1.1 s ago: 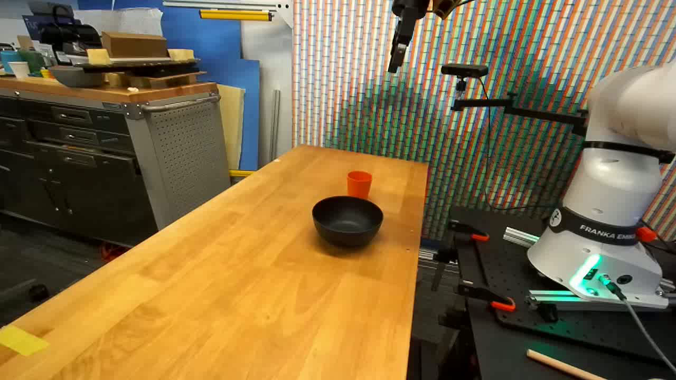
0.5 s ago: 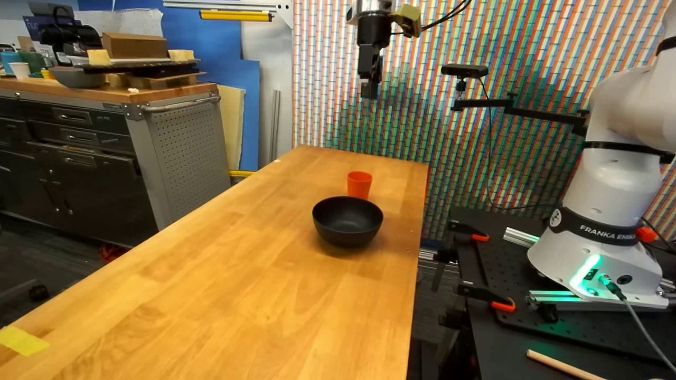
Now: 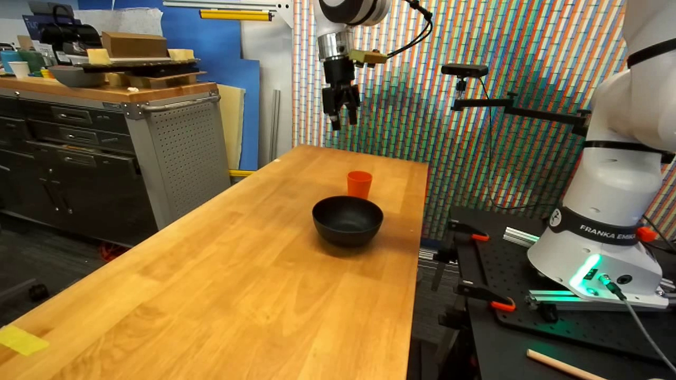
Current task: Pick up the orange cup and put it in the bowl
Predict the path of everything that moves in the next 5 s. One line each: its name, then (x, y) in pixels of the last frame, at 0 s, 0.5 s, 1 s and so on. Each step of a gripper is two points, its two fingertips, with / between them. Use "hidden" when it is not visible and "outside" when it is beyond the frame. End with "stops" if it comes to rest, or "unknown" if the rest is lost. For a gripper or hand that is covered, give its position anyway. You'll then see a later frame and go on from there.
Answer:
orange cup: (359, 186) (359, 186) (359, 186) (359, 186) (359, 186) (365, 187) (368, 193) stops
gripper: (353, 124)/(338, 130) (355, 139)/(339, 147) (364, 154)/(348, 162) (352, 154)/(336, 161) (357, 170)/(339, 176) (370, 186)/(351, 192) (363, 200)/(349, 203) (367, 196)/(345, 199) (367, 195)/(344, 198) (373, 193)/(349, 196) (389, 200)/(364, 203)

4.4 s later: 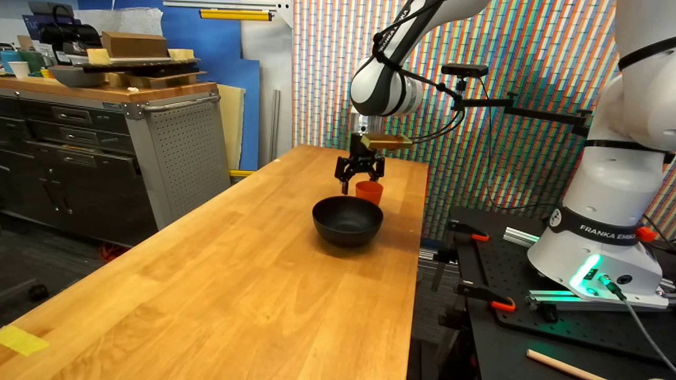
orange cup: (369, 196) (370, 194) (372, 193) (371, 189) (361, 178) (349, 181) (343, 193) (341, 201) (341, 204) (344, 206) (349, 207)
gripper: (370, 191)/(345, 194) (387, 198)/(362, 201) (387, 201)/(367, 204) (380, 191)/(359, 194) (372, 178)/(350, 183) (360, 181)/(340, 188) (352, 195)/(334, 201) (353, 203)/(335, 209) (348, 205)/(331, 212) (355, 211)/(334, 220) (361, 196)/(339, 206)

